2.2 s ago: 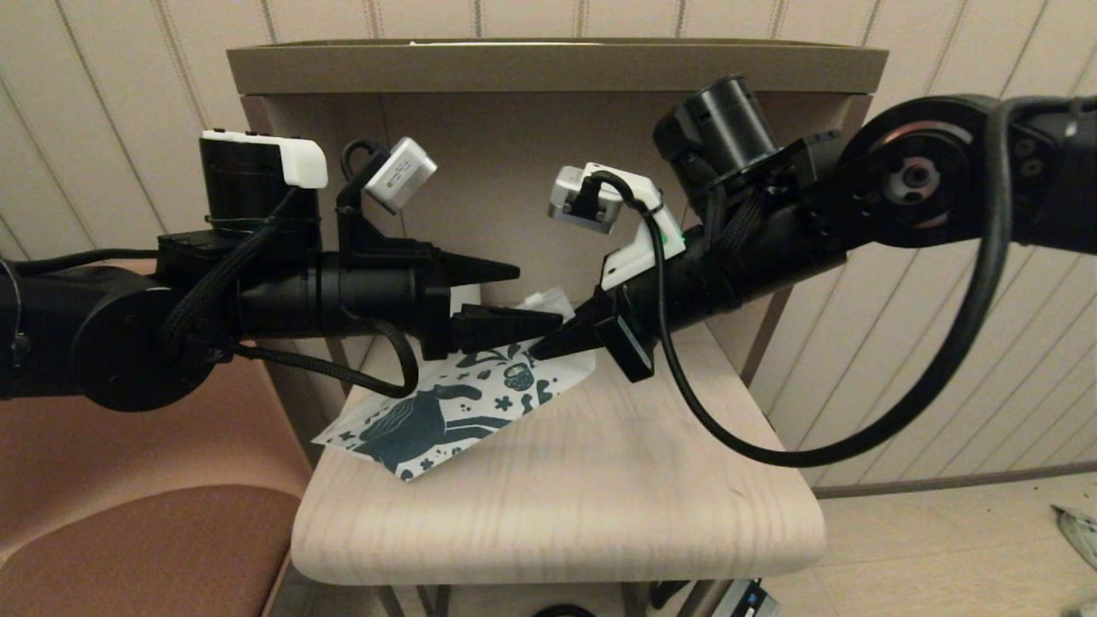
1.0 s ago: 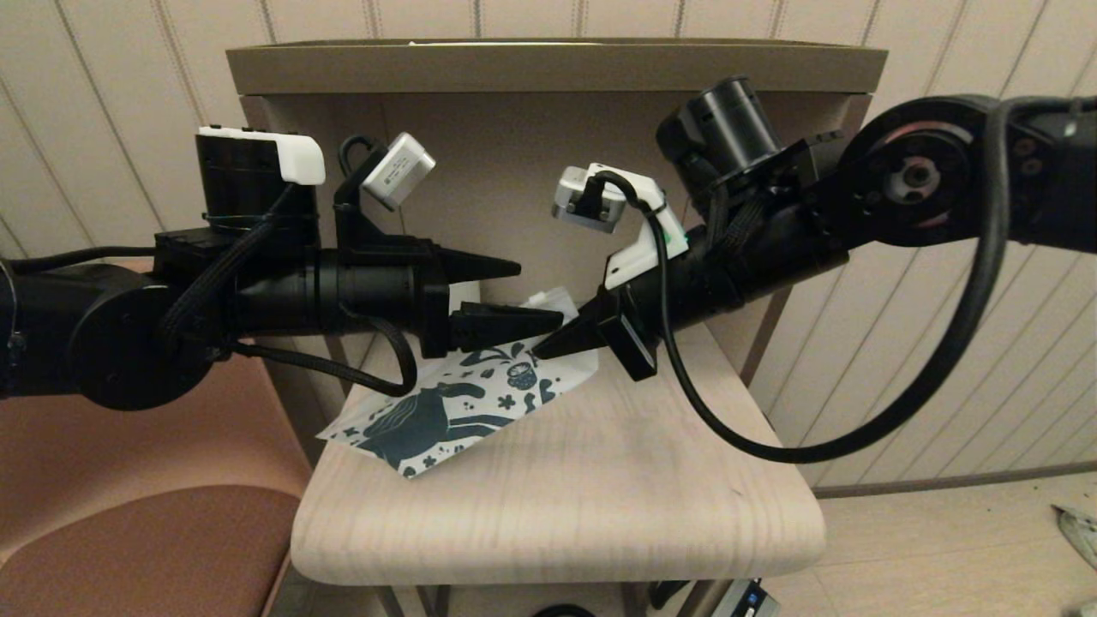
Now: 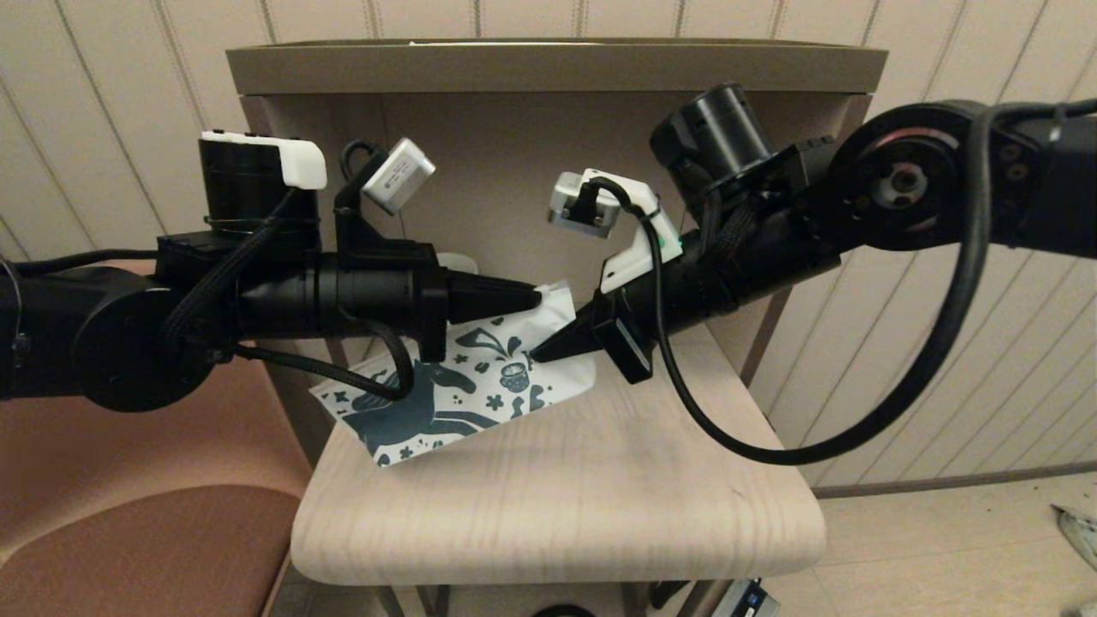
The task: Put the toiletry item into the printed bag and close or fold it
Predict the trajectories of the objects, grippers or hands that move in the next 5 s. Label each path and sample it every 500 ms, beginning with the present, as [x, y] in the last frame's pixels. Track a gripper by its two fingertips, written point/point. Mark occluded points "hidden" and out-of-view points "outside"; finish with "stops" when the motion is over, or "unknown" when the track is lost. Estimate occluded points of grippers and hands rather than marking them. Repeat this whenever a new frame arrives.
white printed zipper bag: [453, 374] [441, 380] [463, 386] [495, 376] [512, 369] [535, 361] [535, 360] [531, 363] [527, 367] stops
robot's right gripper: [527, 356]/[528, 354] [524, 367]/[525, 364] [543, 360]/[544, 357] [564, 342]/[565, 339] [573, 340]/[574, 337] [583, 326]/[584, 323] [585, 326]/[586, 323] [575, 328]/[576, 326] [560, 357]/[573, 314] [530, 369]/[552, 305] [525, 377]/[551, 305]

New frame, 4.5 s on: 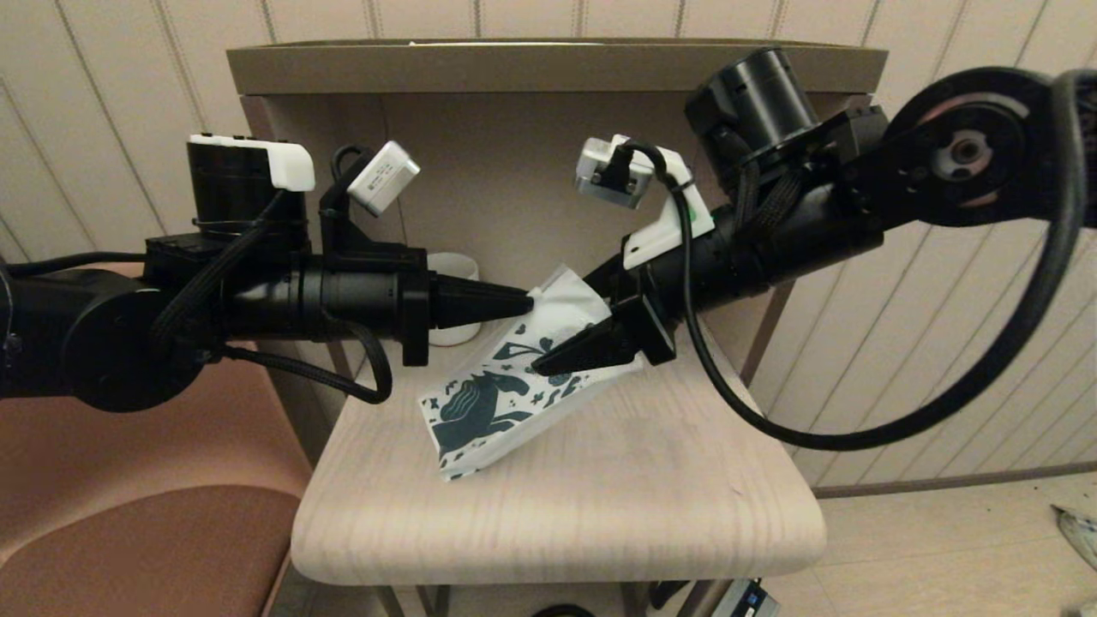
white printed zipper bag: [523, 372] [523, 375] [523, 375] [520, 375] [517, 381] [513, 389] [509, 398] [506, 399] [504, 402] [508, 398] [514, 391]
robot's left gripper: [527, 289]/[529, 291] [527, 292]/[528, 294] [527, 292]/[528, 294] [526, 290]/[528, 292] [528, 294]/[530, 296] [528, 291]/[529, 293] [521, 279]/[534, 298] [516, 271]/[542, 309] [514, 269]/[545, 315] [523, 284]/[533, 298] [528, 291]/[529, 293]
robot's right gripper: [529, 370]/[551, 305] [525, 377]/[551, 305] [523, 380]/[550, 306] [530, 358]/[544, 320] [531, 339]/[532, 336] [533, 359]/[534, 356] stops

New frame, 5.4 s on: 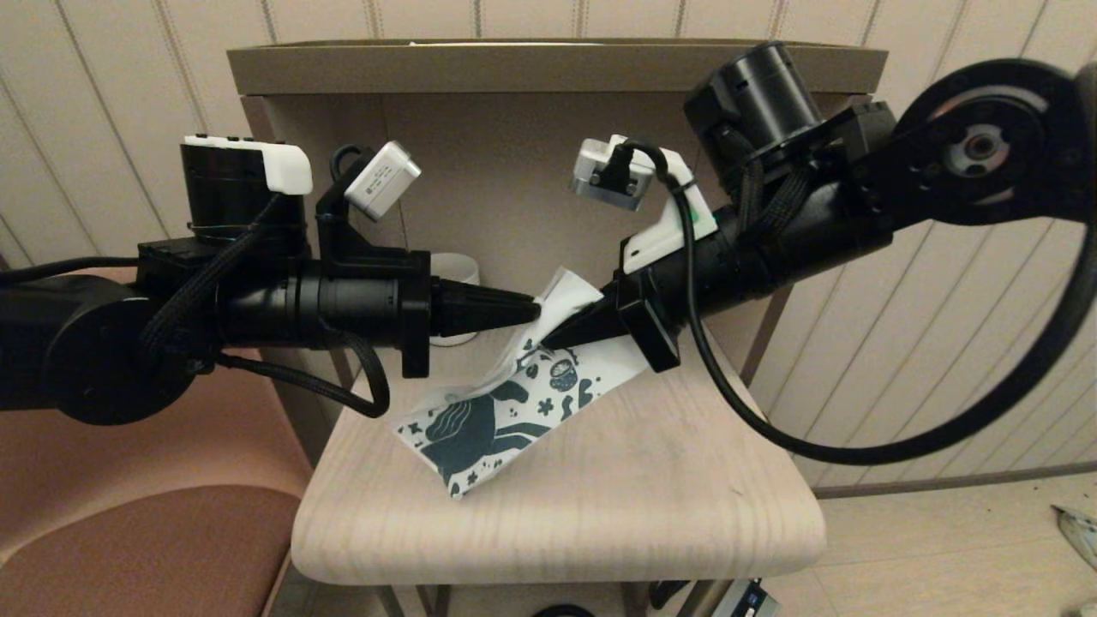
white printed zipper bag: [519, 386] [549, 371] [579, 357] [588, 354] [593, 350] [595, 338] [596, 355] [598, 374] [592, 387] [617, 372] [615, 374]
small white zipper slider: [538, 302] [532, 305] [525, 307] [532, 316] [533, 317] [533, 307] [524, 301] [515, 294] stops
robot's left gripper: [529, 295]/[530, 297] [529, 297]/[530, 300] [529, 303]/[530, 306] [529, 310]/[530, 312] [530, 311]/[531, 313] [530, 303]/[531, 305] [508, 280]/[509, 282] stops
robot's right gripper: [541, 340]/[542, 337] [560, 325]/[561, 322] [575, 314]/[576, 312] [587, 308]/[588, 305] [588, 307]/[588, 304] [594, 293]/[595, 290] [625, 292]/[626, 291] [630, 339]/[631, 337] [624, 352]/[633, 339] [657, 321]/[658, 319] [654, 317]/[656, 316]

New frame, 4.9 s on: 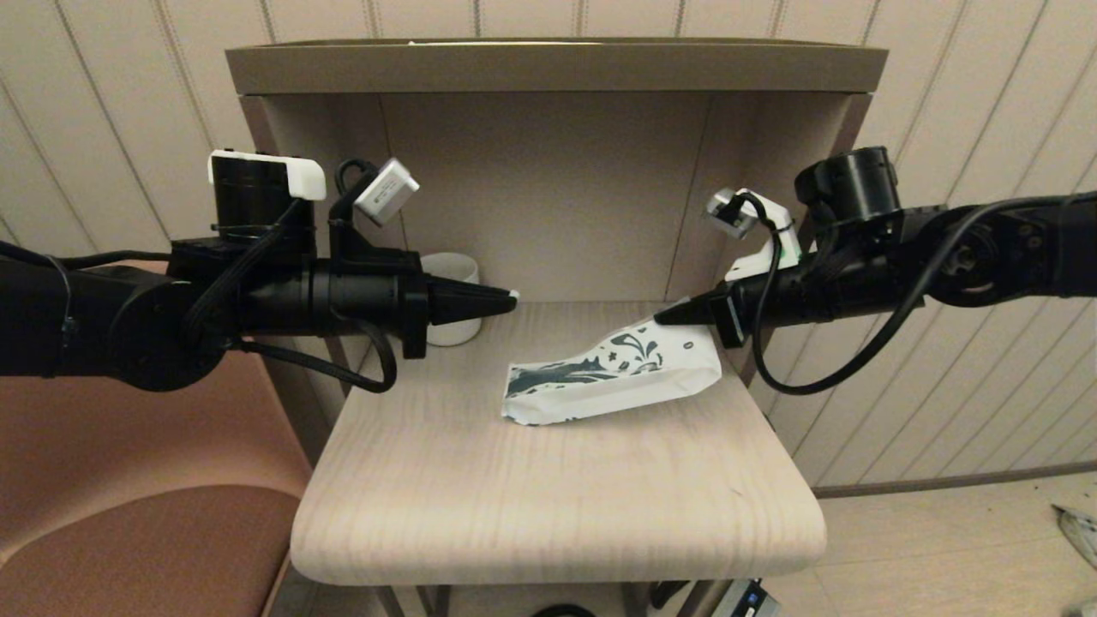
white printed zipper bag: [615, 374] [614, 374] [611, 378] [610, 396] stops
small white zipper slider: [514, 295] [513, 293] [513, 294] [512, 295] [516, 300] hidden hidden hidden [446, 379] stops
robot's left gripper: [509, 289]/[510, 291] [509, 288]/[510, 290] [509, 289]/[510, 291] [508, 289]/[509, 291] [514, 303]/[515, 304] [484, 315]/[486, 316] [450, 336]/[453, 337] [417, 339]/[443, 350] [410, 352]/[411, 352] [285, 377]/[287, 378] [24, 499]/[27, 499]
robot's right gripper: [653, 319]/[657, 315] [653, 313]/[654, 312] [645, 325]/[657, 313] [637, 328]/[664, 300] [647, 338]/[680, 303] [676, 356]/[711, 313] [695, 373]/[731, 325] [705, 382]/[740, 330] [719, 387]/[753, 331] [819, 423]/[865, 360] [1010, 554]/outside

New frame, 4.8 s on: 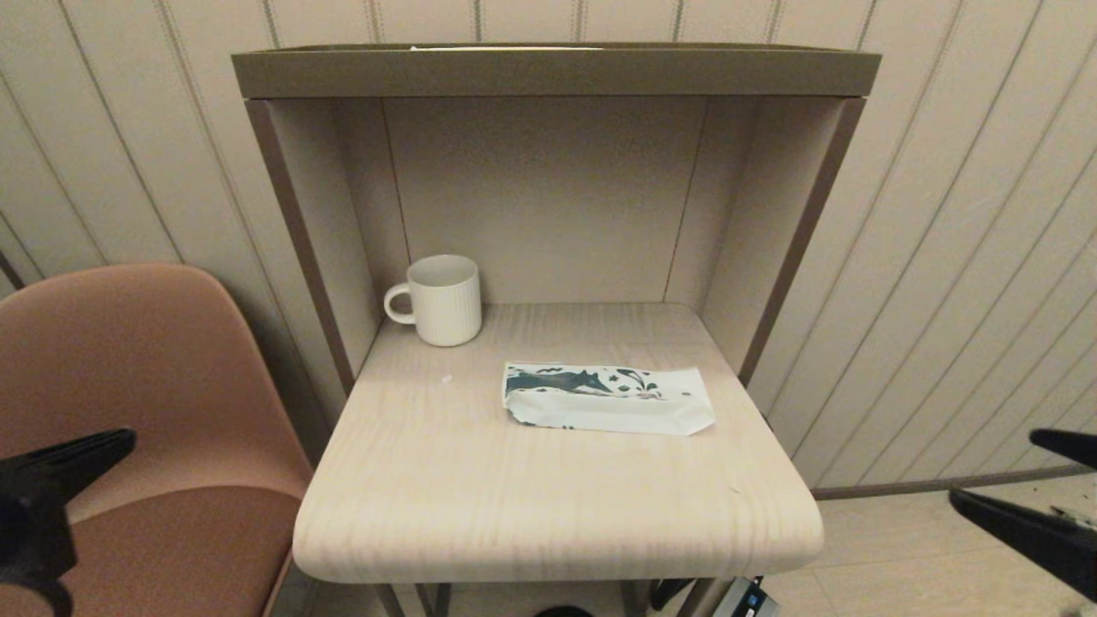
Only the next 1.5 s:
robot's left gripper: [132, 426]/[135, 426] outside outside outside
robot's right gripper: [938, 490]/[1018, 430] outside outside outside

